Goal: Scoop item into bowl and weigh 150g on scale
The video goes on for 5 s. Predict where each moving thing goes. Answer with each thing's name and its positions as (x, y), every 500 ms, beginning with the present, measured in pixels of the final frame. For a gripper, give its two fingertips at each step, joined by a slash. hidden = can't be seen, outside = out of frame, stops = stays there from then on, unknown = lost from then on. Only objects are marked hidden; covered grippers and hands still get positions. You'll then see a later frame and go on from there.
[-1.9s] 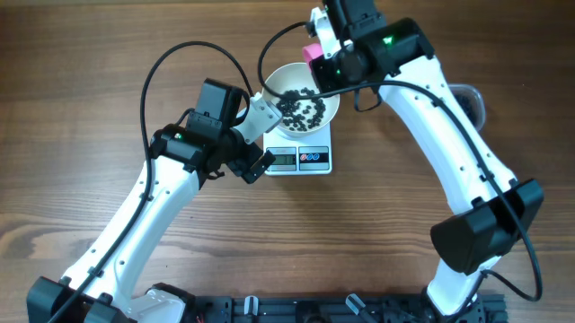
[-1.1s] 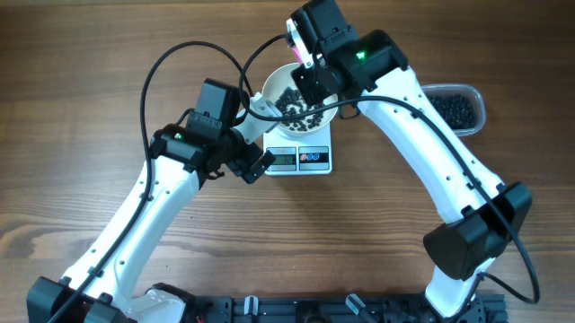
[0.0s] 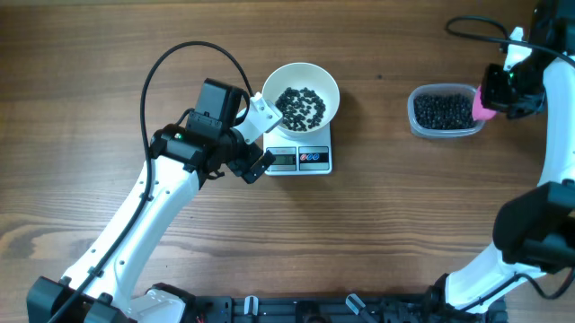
pink scoop with blue handle: (489, 101) (478, 105) (466, 109) (460, 109) (450, 94) (364, 76) (315, 75) (315, 68) (310, 71) (314, 66) (358, 61)
robot's right gripper: (487, 105)/(490, 106) (450, 111)/(453, 112) (438, 117)/(441, 118) (473, 117)/(476, 118) (474, 103)/(475, 104) (379, 87)/(380, 88) (326, 81)/(328, 80) (324, 85)/(327, 83) (319, 87)/(322, 85) (322, 84)/(325, 82) (344, 67)/(347, 66)

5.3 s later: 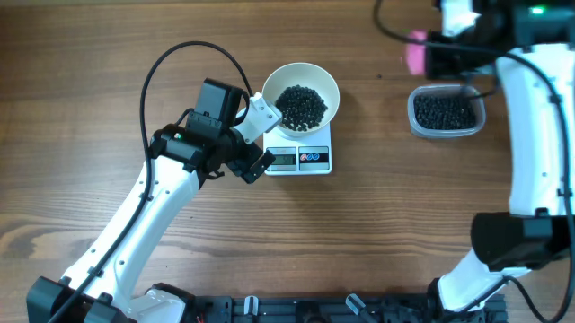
pink scoop with blue handle: (422, 55) hidden hidden hidden (443, 116) (459, 114) (447, 94) (366, 77) (334, 73) (319, 72) (304, 71)
robot's right gripper: (425, 67)/(429, 67) (458, 108)/(462, 108) (462, 119)/(465, 119) (437, 136)/(440, 136) (433, 137)/(435, 138) (455, 130)/(457, 131) (453, 113)/(454, 114) (367, 99)/(368, 100) (324, 103)/(326, 102) (332, 101)/(333, 98) (333, 87)/(334, 84)

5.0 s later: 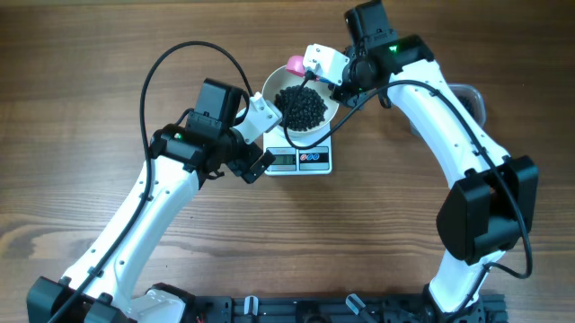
pink scoop with blue handle: (304, 71) (406, 68) (444, 88) (446, 114) (435, 109) (432, 111) (453, 110) (433, 94) (385, 68) (339, 67) hidden
robot's right gripper: (333, 87)/(334, 84) (418, 71)/(421, 69) (465, 121)/(468, 120) (454, 134)/(457, 133) (435, 134)/(437, 133) (432, 143)/(434, 142) (455, 136)/(457, 137) (454, 121)/(455, 121) (398, 91)/(400, 91) (340, 96)/(342, 95) (335, 97)/(337, 94)

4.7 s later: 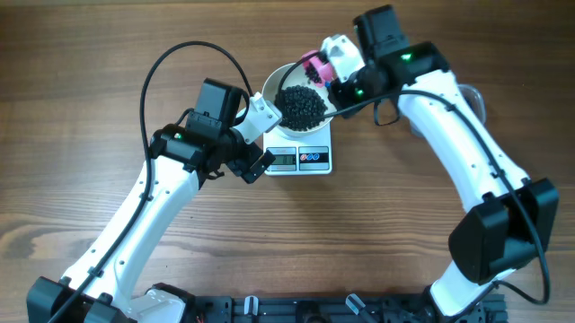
pink scoop with blue handle: (321, 74) hidden (394, 45) (455, 93) (455, 113) (436, 112) (431, 115) (457, 113) (437, 88) (361, 74) (314, 77)
robot's right gripper: (332, 98)/(334, 96) (334, 97)/(336, 94) (408, 76)/(411, 75) (456, 120)/(459, 119) (460, 135)/(463, 135) (440, 144)/(442, 143) (434, 144)/(436, 144) (457, 136)/(459, 136) (437, 115)/(438, 116) (365, 92)/(366, 91) (327, 96)/(329, 93)

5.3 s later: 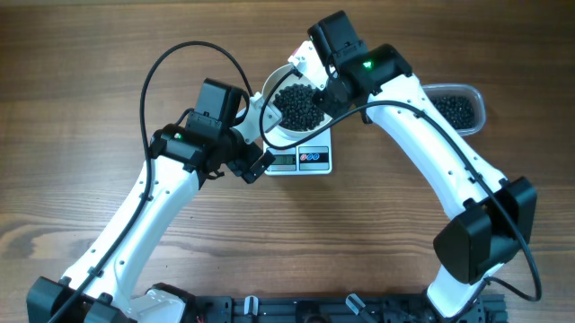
pink scoop with blue handle: hidden hidden (450, 82) (456, 103) hidden (434, 115) (426, 113) (410, 97) (394, 82) (370, 65) (341, 48)
robot's right gripper: (331, 92)/(333, 90) (400, 81)/(403, 79) (458, 128)/(461, 127) (467, 133)/(470, 132) (455, 147)/(458, 146) (435, 154)/(437, 153) (430, 154)/(433, 154) (445, 148)/(446, 148) (426, 115)/(427, 116) (355, 103)/(356, 102) (341, 88)/(343, 88)

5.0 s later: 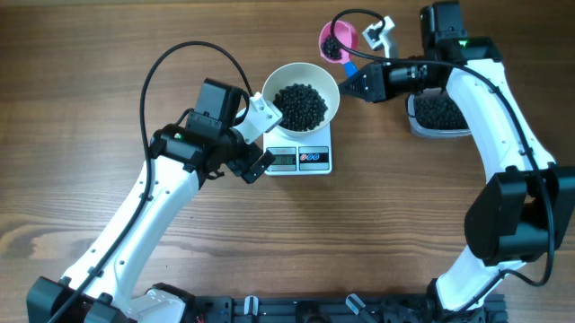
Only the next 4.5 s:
pink scoop with blue handle: (341, 48) (323, 63) (312, 70) (329, 58) (406, 57) (468, 74) (464, 91) (463, 97) hidden (458, 100)
robot's right gripper: (341, 88)/(343, 88) (329, 97)/(330, 97) (333, 105)/(335, 104) (337, 103)/(339, 101) (430, 83)/(433, 82) (464, 124)/(467, 123) (461, 124)/(464, 124) (450, 120)/(452, 120) (485, 128)/(488, 127) (475, 128)/(478, 126)

